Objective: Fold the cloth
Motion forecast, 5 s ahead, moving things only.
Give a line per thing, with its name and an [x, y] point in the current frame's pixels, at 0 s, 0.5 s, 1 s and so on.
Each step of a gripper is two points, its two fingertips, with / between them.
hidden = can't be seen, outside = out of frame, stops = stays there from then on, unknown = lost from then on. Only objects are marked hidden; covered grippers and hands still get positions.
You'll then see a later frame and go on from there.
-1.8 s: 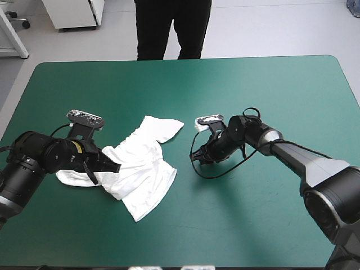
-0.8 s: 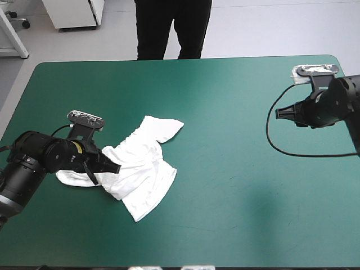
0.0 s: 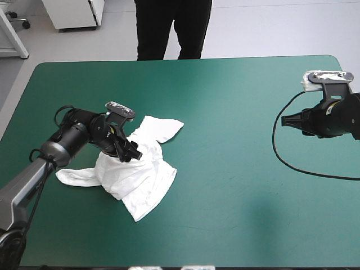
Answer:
white T-shirt: [135, 167] [158, 172] [180, 180] [193, 190] stops
left gripper: [124, 159]/[127, 161] [150, 168]/[153, 170] [173, 177]/[175, 179] [179, 178]/[183, 182] [158, 160]/[173, 168] [114, 145]/[134, 148] [114, 155]/[133, 161] [118, 157]/[136, 164] [122, 159]/[138, 166] [125, 160]/[136, 165] [127, 161]/[133, 164]
right gripper: [305, 131]/[329, 132] [305, 131]/[329, 132] [305, 131]/[329, 132] [305, 131]/[329, 132] [305, 132]/[329, 132] [305, 132]/[329, 132] [303, 132]/[327, 133] [303, 132]/[327, 133] [300, 133]/[324, 134] [283, 140]/[305, 141] [266, 148]/[287, 148]

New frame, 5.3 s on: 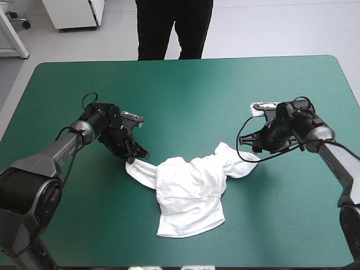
white T-shirt: [193, 189] [193, 188] [193, 186] [191, 174] [186, 121] [183, 86] [186, 122] [190, 181] [190, 184] [189, 181] [187, 177]
left gripper: [129, 162]/[132, 163] [129, 156]/[132, 157] [129, 149]/[132, 150] [121, 129]/[124, 130] [84, 58]/[88, 59] [50, 28]/[56, 30] [56, 85]/[62, 87] [99, 144]/[104, 146] [121, 155]/[125, 157] [121, 146]/[130, 149] [113, 141]/[129, 145]
right gripper: [255, 152]/[275, 152] [254, 148]/[268, 148] [254, 141]/[262, 141] [261, 122]/[266, 122] [297, 58]/[302, 57] [332, 27]/[338, 26] [335, 83]/[341, 82] [295, 145]/[300, 145] [268, 141]/[272, 141] [260, 133]/[270, 133] [259, 134]/[276, 134]

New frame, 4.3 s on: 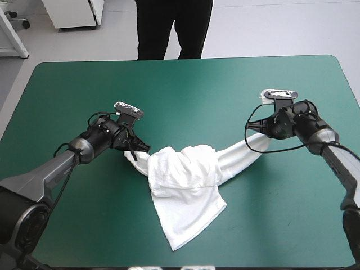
white T-shirt: [190, 184] [187, 177] [187, 177] [187, 177] [187, 177] [187, 177] [187, 177] [186, 177] [186, 177] [190, 171] [186, 145]
left gripper: [124, 150]/[128, 151] [116, 142]/[132, 147] [108, 139]/[126, 143] [102, 139]/[120, 141] [117, 141]/[131, 144] [127, 141]/[130, 142] [127, 141]/[130, 142] [127, 141]/[130, 142] [127, 141]/[130, 142] [122, 140]/[125, 141] [100, 105]/[104, 106]
right gripper: [265, 133]/[269, 133] [253, 133]/[270, 133] [266, 134]/[285, 134] [277, 134]/[298, 134] [275, 136]/[296, 136] [265, 147]/[286, 146] [232, 179]/[252, 175] [210, 203]/[225, 198] [208, 209]/[212, 208] [223, 185]/[227, 184] [256, 116]/[261, 115]

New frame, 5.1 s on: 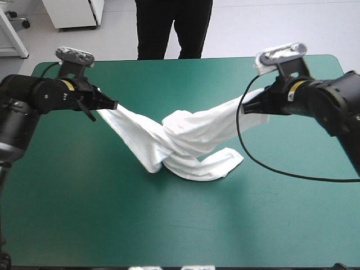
white T-shirt: [184, 138] [200, 84] [188, 100] [197, 152] [200, 170] stops
left gripper: [94, 96]/[98, 97] [33, 10]/[39, 11] outside [115, 122]/[119, 123] [110, 120]/[114, 121] [98, 113]/[106, 114] [84, 106]/[99, 106] [74, 102]/[94, 102] [82, 115]/[100, 115] [91, 126]/[105, 127] [106, 129]/[111, 129]
right gripper: [265, 98]/[270, 97] [324, 5]/[330, 3] outside [268, 110]/[272, 110] [268, 106]/[272, 106] [268, 101]/[276, 101] [269, 96]/[283, 96] [270, 92]/[289, 93] [271, 90]/[291, 91] stops

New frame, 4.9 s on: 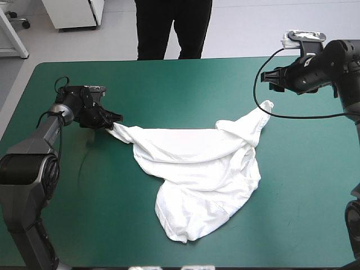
white T-shirt: [199, 169] [199, 169] [199, 169] [199, 169] [200, 161] [199, 149] [190, 151] [181, 153] [175, 151] [174, 152] [175, 154]
left gripper: [106, 129]/[111, 129] [106, 129]/[110, 130] [106, 129]/[110, 130] [107, 130]/[110, 130] [96, 119]/[100, 120] [71, 100]/[76, 100] [47, 90]/[52, 91] [23, 80]/[29, 81] [54, 76]/[60, 76] [98, 92]/[103, 93] [99, 102]/[106, 102]
right gripper: [273, 89]/[293, 91] [268, 97]/[288, 99] [251, 165]/[270, 163] [250, 179]/[259, 179] [256, 161]/[260, 160] [274, 112]/[279, 111] [296, 93]/[302, 92] [319, 74]/[324, 73] [294, 83]/[299, 83] [262, 96]/[267, 97] [262, 94]/[269, 95]

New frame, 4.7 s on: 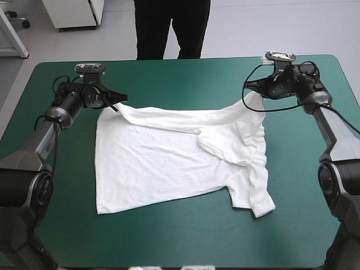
white T-shirt: [175, 154] [175, 154] [175, 154] [175, 154] [175, 154] [175, 154] [188, 153] [221, 150] [255, 147] [269, 142] [268, 143]
left gripper: [106, 105]/[110, 105] [93, 99]/[103, 100] [80, 94]/[96, 94] [68, 89]/[89, 89] [56, 113]/[79, 114] [57, 115]/[80, 116] [58, 115]/[81, 115] [59, 114]/[82, 114] [59, 113]/[82, 113] stops
right gripper: [260, 95]/[264, 96] [264, 93]/[272, 94] [267, 92]/[281, 93] [271, 90]/[290, 92] [268, 122]/[289, 124] [257, 159]/[276, 159] [265, 159]/[279, 159] [295, 135]/[305, 136] [325, 112]/[330, 113] [331, 96]/[340, 98] [323, 98]/[344, 103]

